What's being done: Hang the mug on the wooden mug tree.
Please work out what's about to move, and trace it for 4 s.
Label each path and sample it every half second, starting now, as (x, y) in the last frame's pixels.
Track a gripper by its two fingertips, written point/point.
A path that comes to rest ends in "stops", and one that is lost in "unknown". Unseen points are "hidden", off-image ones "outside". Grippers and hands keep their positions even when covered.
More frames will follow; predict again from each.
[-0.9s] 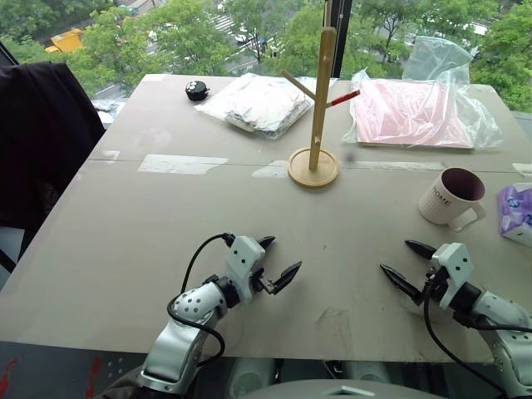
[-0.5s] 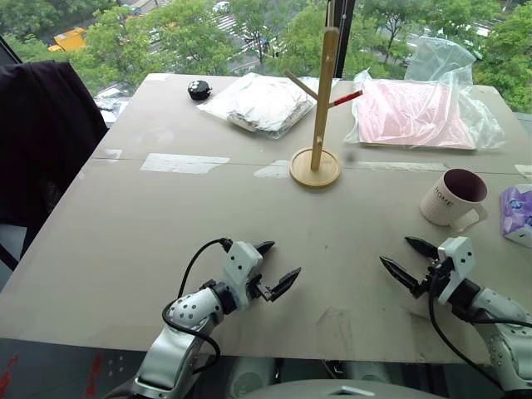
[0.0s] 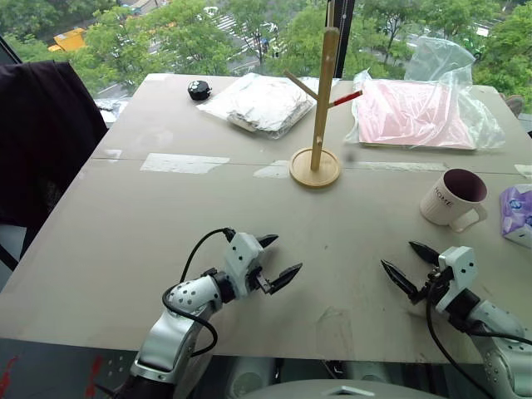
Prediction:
cream mug with dark interior: (450, 197) (450, 197) (450, 197) (441, 195) (403, 185) (368, 143) (357, 129) (343, 118) (338, 133)
left gripper: (278, 235)/(303, 263) (325, 222)/(336, 263) (330, 221)/(340, 266) (328, 219)/(340, 263) (309, 204)/(334, 239) (275, 169)/(316, 191) (275, 159)/(318, 179) (277, 154)/(322, 173) (274, 161)/(319, 180)
right gripper: (381, 259)/(409, 242) (436, 229)/(481, 235) (446, 220)/(482, 226) (449, 214)/(460, 215) (419, 183)/(424, 177) (383, 121)/(385, 116) (370, 106)/(371, 101) (355, 96)/(356, 91) (339, 108)/(345, 81)

